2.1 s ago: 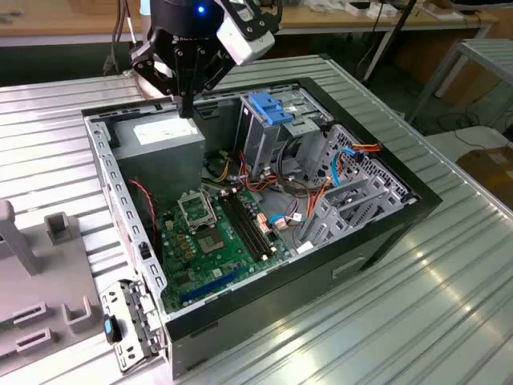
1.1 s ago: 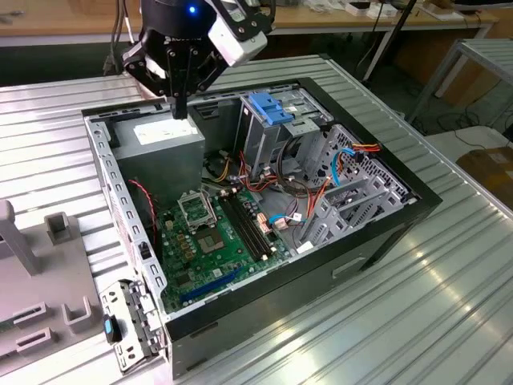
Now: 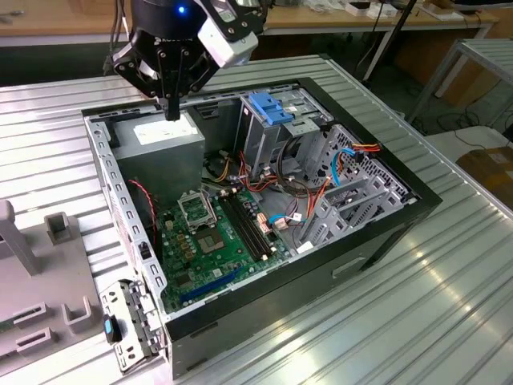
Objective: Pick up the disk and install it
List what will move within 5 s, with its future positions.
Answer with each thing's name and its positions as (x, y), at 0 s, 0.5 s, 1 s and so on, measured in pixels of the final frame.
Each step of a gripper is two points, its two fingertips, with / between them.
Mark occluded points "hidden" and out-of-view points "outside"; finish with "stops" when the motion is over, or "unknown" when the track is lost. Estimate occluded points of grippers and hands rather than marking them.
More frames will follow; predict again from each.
gripper: (175, 118)/(175, 118) (172, 119)/(172, 119) (170, 120)/(169, 120) (167, 120)/(166, 120) (164, 121)/(164, 121) (159, 121)/(159, 122) (155, 122)/(154, 122) (146, 124)/(146, 124) (125, 128)/(125, 128) (107, 131)/(107, 131) (92, 134)/(92, 134)

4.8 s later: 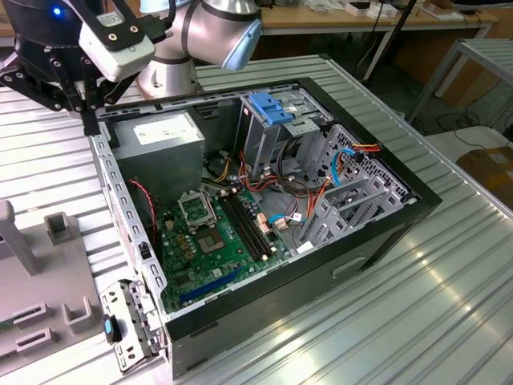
gripper: (97, 133)/(97, 133) (86, 135)/(86, 135) (72, 138)/(71, 138) (44, 142)/(43, 142) (12, 141)/(11, 141) outside outside outside outside outside outside

